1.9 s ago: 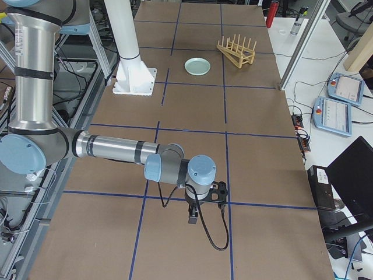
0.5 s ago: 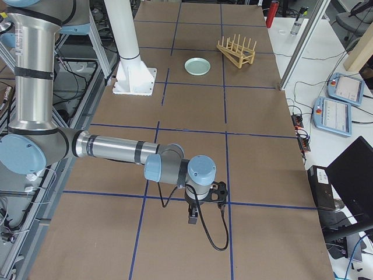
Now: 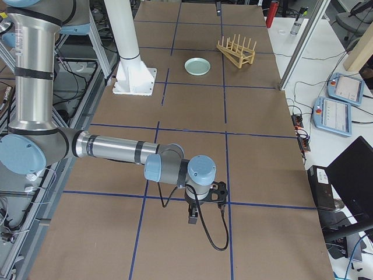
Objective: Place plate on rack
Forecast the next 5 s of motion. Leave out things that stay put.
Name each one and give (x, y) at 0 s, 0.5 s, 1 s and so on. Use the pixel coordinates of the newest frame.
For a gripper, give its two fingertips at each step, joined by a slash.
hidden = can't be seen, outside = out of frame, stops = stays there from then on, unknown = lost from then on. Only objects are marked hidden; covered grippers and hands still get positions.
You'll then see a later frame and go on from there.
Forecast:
pale green plate: (197, 66) (197, 66) (197, 66) (197, 67) (198, 67) (198, 67) (202, 64) (215, 54) (227, 43) (236, 34) (243, 26)
right gripper: (219, 15)/(218, 9) (215, 39)/(212, 32) (210, 63)/(206, 56) (208, 74)/(204, 68) (208, 75)/(206, 72) (206, 75)/(206, 73) (209, 70)/(208, 68) (220, 53)/(220, 52) (231, 37)/(231, 35) (239, 24)/(240, 22) (245, 14)/(247, 13)

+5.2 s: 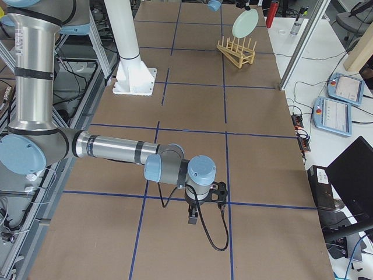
pale green plate: (245, 23) (248, 24) (251, 26) (254, 27) (253, 30) (252, 34) (250, 38) (249, 39) (248, 41) stops
right gripper: (247, 10)/(249, 9) (250, 12)/(252, 11) (253, 14)/(255, 12) (256, 15)/(258, 14) (256, 18)/(258, 17) (255, 23)/(257, 21) (253, 27)/(254, 26) (252, 29)/(253, 28) (246, 30)/(251, 26) outside outside

